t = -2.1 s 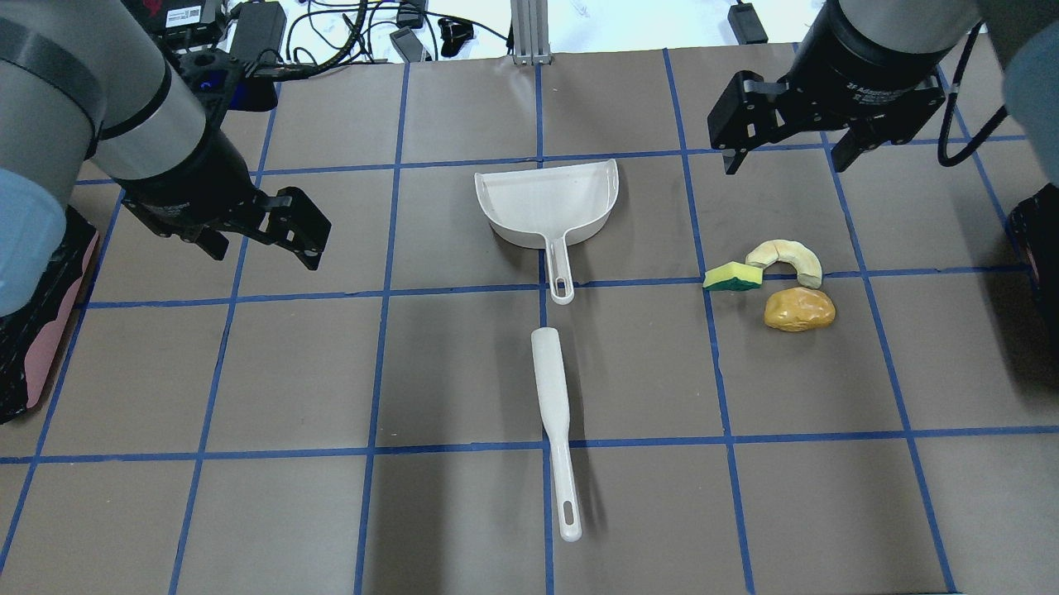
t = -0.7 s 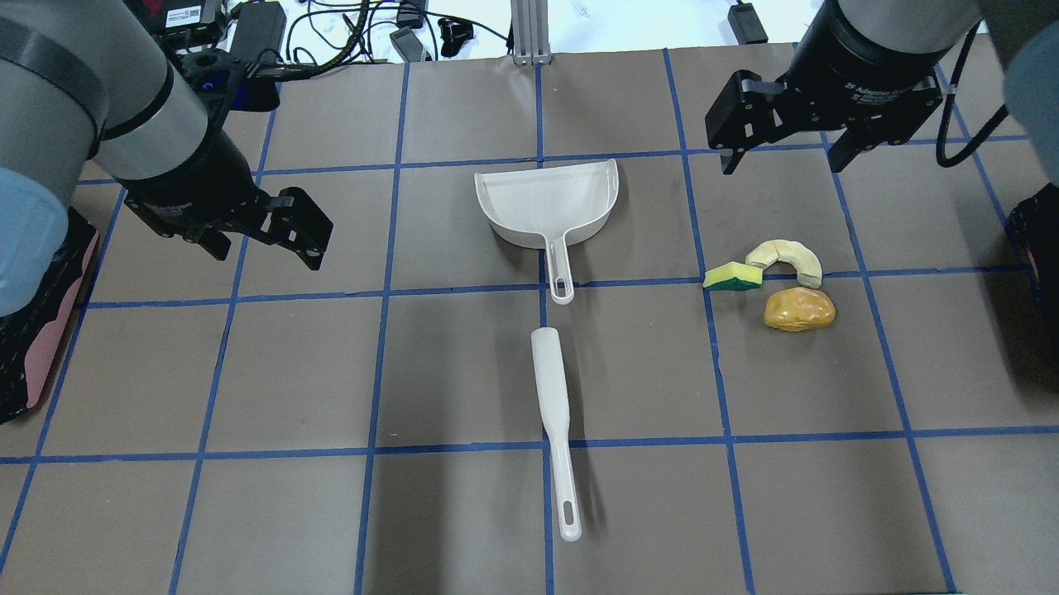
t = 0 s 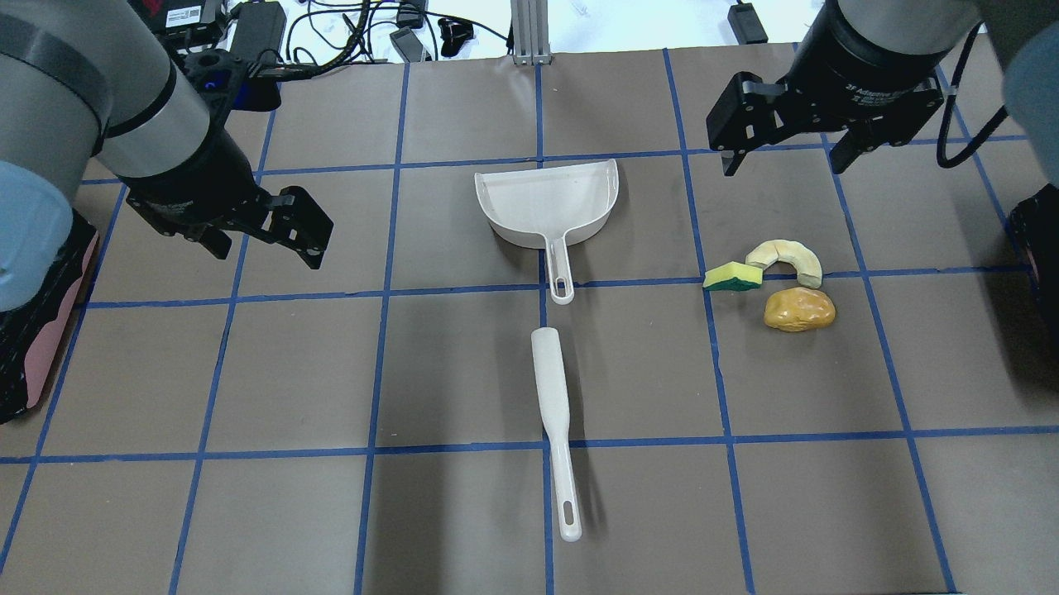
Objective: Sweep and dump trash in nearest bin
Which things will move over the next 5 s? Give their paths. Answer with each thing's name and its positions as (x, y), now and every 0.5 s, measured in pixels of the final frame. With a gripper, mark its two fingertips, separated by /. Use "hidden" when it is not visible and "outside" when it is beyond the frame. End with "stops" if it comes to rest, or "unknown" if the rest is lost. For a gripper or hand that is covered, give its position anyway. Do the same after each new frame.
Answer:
white dustpan: (549, 215) (549, 215) (549, 215) (549, 215) (549, 215) (549, 215) (549, 214) (549, 214) (557, 202) (619, 179) (712, 177)
robot's left gripper: (229, 252)/(315, 261) (225, 251)/(311, 259) (237, 258)/(322, 266) (314, 310)/(396, 323) (379, 378)/(457, 392) (432, 430)/(507, 444) (459, 467)/(535, 477) (494, 477)/(568, 481) (521, 486)/(590, 487) (530, 490)/(593, 491) (539, 501)/(594, 501)
robot's right gripper: (729, 168)/(827, 167) (729, 168)/(828, 167) (722, 169)/(818, 169) (670, 183)/(749, 186) (593, 209)/(661, 212) (549, 249)/(613, 250) (532, 277)/(592, 277) (537, 285)/(580, 284) (553, 278)/(575, 277) (641, 241)/(664, 238) (799, 234)/(819, 221)

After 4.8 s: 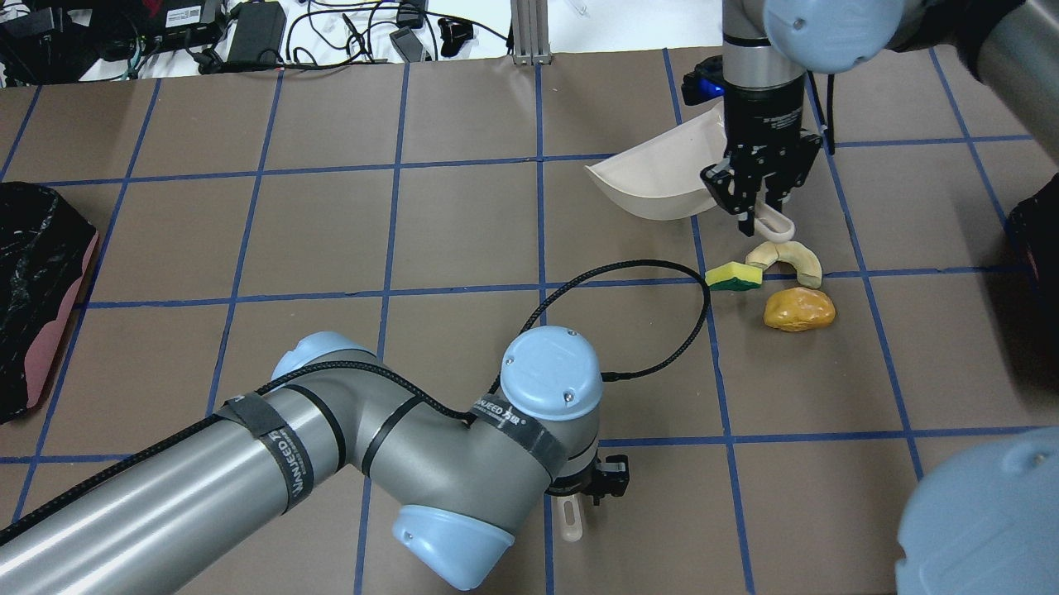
white dustpan: (682, 170) (772, 193) (879, 227) (928, 254) (945, 275) (943, 279) (936, 280) (928, 281) stops
white hand brush: (556, 428) (559, 428) (571, 425) (590, 378) (633, 332) (676, 307) (697, 303) (719, 298) (753, 298) (799, 302) (844, 307)
yellow-green sponge: (733, 276) (733, 276) (733, 276) (733, 276) (733, 276) (736, 276) hidden hidden hidden hidden (839, 258)
pale curved peel piece: (786, 259) (786, 259) (786, 259) (786, 259) (786, 259) (786, 259) (788, 259) (790, 259) (800, 256) (815, 249) (830, 243)
robot's left gripper: (535, 497)/(593, 497) (547, 503)/(591, 504) (560, 504)/(581, 504) (582, 459)/(604, 456) (633, 412)/(655, 408) (693, 382)/(714, 376) (713, 366)/(732, 360) (739, 354)/(757, 347) (762, 356)/(779, 348) (815, 354)/(833, 346) (878, 362)/(896, 352)
robot's right gripper: (749, 235)/(771, 226) (888, 230)/(902, 214) (1029, 231)/(1028, 214) outside outside outside outside outside stops

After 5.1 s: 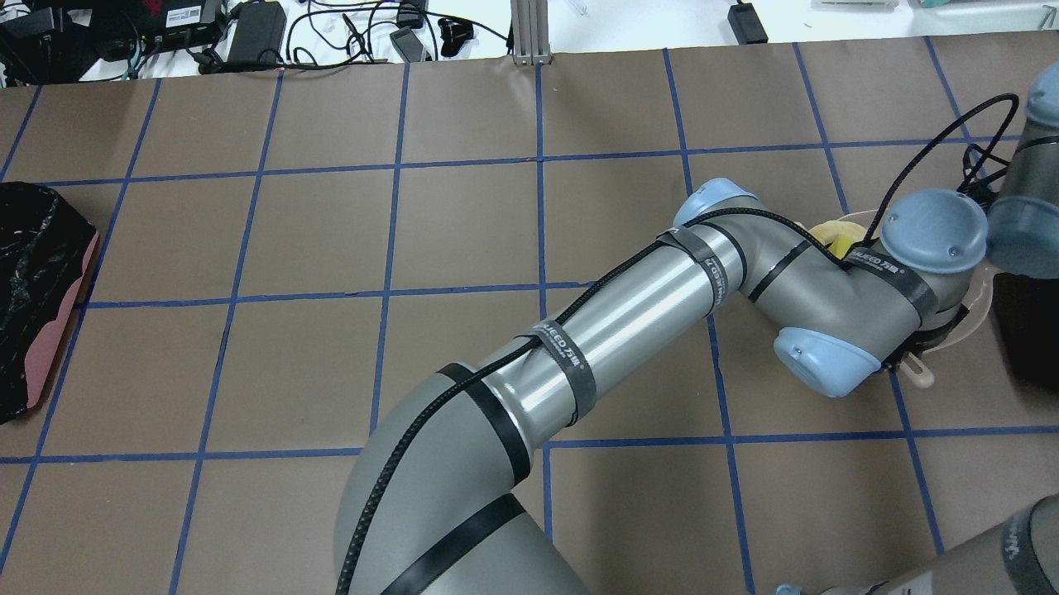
white hand brush: (852, 309) (866, 317) (861, 321) (802, 310) (806, 367) (850, 404) (892, 402) (918, 385) (922, 369) (889, 365) (856, 361)
golden-brown bread roll: hidden hidden hidden (887, 337) hidden (884, 334) (887, 329) hidden (898, 302) hidden hidden
robot's left gripper: (888, 364)/(906, 354) (924, 368)/(940, 355) (915, 374)/(932, 362) (848, 364)/(866, 353) (838, 422)/(854, 411) (887, 458)/(903, 444) (929, 449)/(945, 435) (962, 428)/(977, 412) (982, 402)/(998, 386) (967, 407)/(983, 393) (914, 427)/(931, 413)

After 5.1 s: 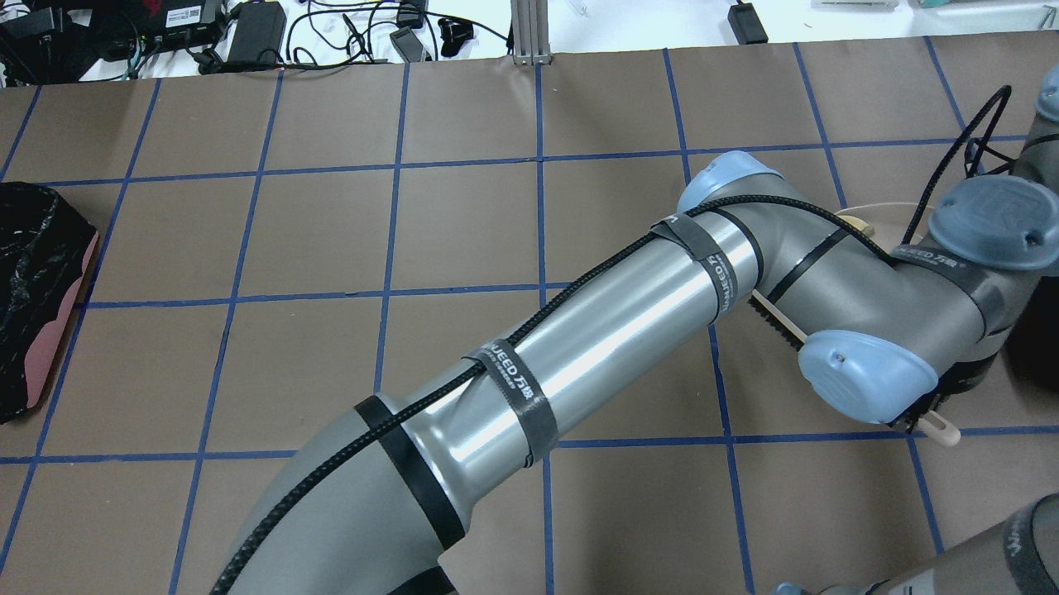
white dustpan: (925, 278) (923, 274) (918, 274) (909, 276) (893, 276) (883, 274) stops
white hand brush: (849, 360) (813, 321) (773, 289) (778, 280) (781, 273) (767, 259) (757, 250) (764, 249) (784, 251) (835, 265) (837, 257)
golden-brown bread roll: hidden hidden (890, 299) (884, 301) (869, 298) (858, 297) (854, 296) (855, 296) (856, 298) (856, 304) (855, 308)
robot's left gripper: (904, 425)/(921, 412) (864, 389)/(882, 379) (817, 357)/(835, 347) (818, 347)/(836, 337) (821, 337)/(840, 329) (805, 328)/(823, 320) (782, 326)/(800, 318) (793, 323)/(810, 314) (811, 312)/(827, 302) (887, 327)/(902, 314) (902, 330)/(919, 317)
robot's right gripper: (1057, 265)/(1050, 245) (1057, 272)/(1051, 252) (1050, 275)/(1044, 255) (1039, 278)/(1033, 259) (1021, 279)/(1014, 260) (1002, 277)/(996, 257) stops

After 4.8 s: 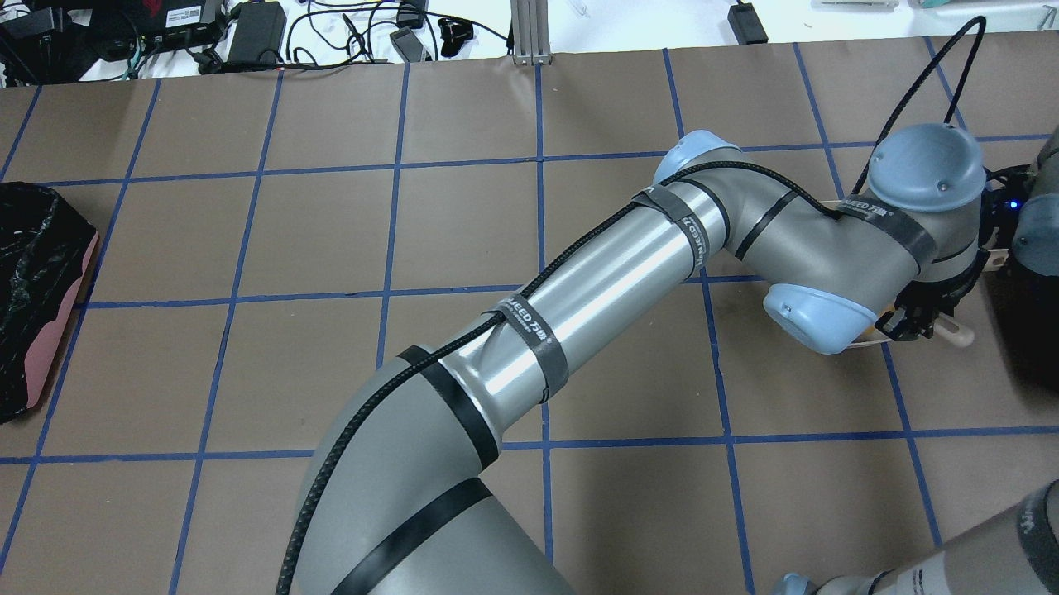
white dustpan: (880, 273) (882, 270) (890, 254) (938, 235) (1017, 223) hidden hidden hidden hidden hidden hidden
white hand brush: (870, 274) (776, 226) (664, 175) (581, 180) (534, 240) (536, 293) (549, 320) (551, 340) (551, 359) (553, 368) (555, 375)
pale curved peel piece: hidden (837, 243) (845, 227) (903, 208) (1004, 195) hidden hidden hidden hidden hidden hidden
golden-brown bread roll: (855, 309) (855, 305) (864, 287) (920, 272) (1016, 268) hidden hidden hidden hidden hidden hidden
robot's left gripper: (921, 330)/(937, 315) (820, 306)/(837, 295) (688, 249)/(706, 240) (560, 218)/(581, 215) (503, 314)/(525, 313) (522, 377)/(543, 376) (534, 402)/(555, 402) (536, 419)/(557, 420) (531, 437)/(551, 437) (533, 445)/(554, 446) (534, 449)/(554, 451)
robot's right gripper: (1004, 277)/(999, 257) (1003, 276)/(997, 256) (1003, 266)/(997, 247) outside/(1057, 231) outside outside outside outside outside outside outside

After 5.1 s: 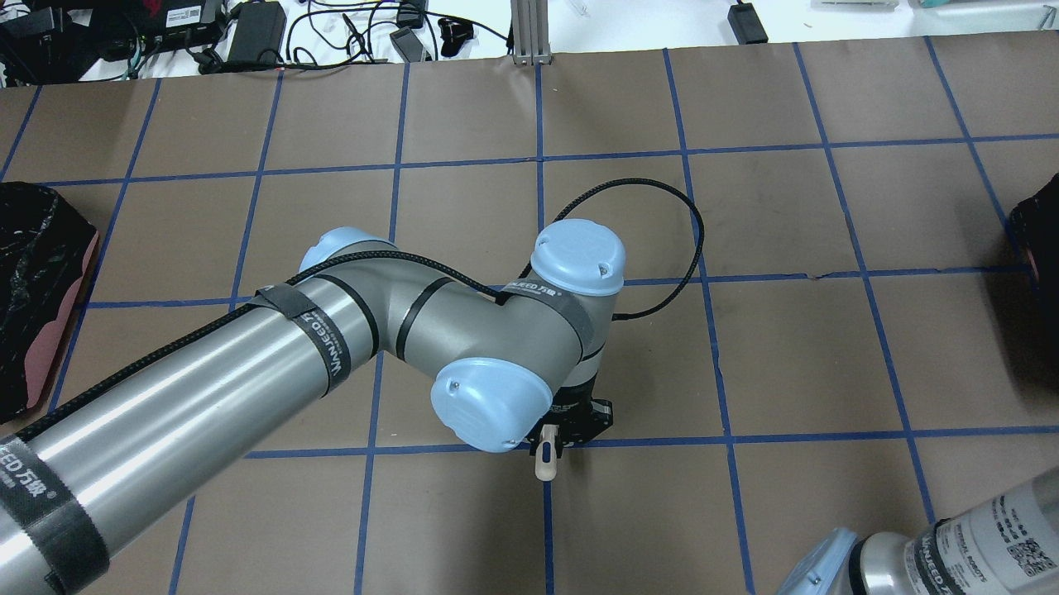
white dustpan: hidden hidden hidden hidden hidden hidden hidden hidden (964, 153) (850, 141) (734, 134)
robot's left gripper: (534, 450)/(554, 451) (534, 451)/(554, 453) (533, 451)/(555, 453) (530, 449)/(558, 451) (523, 439)/(559, 442) (510, 410)/(560, 413) (449, 266)/(525, 264) (311, 168)/(396, 166) (247, 172)/(335, 163) (224, 180)/(311, 178) (216, 190)/(304, 191)
robot's right gripper: outside outside outside outside outside outside outside outside outside (941, 199)/(956, 187) (800, 204)/(819, 194)

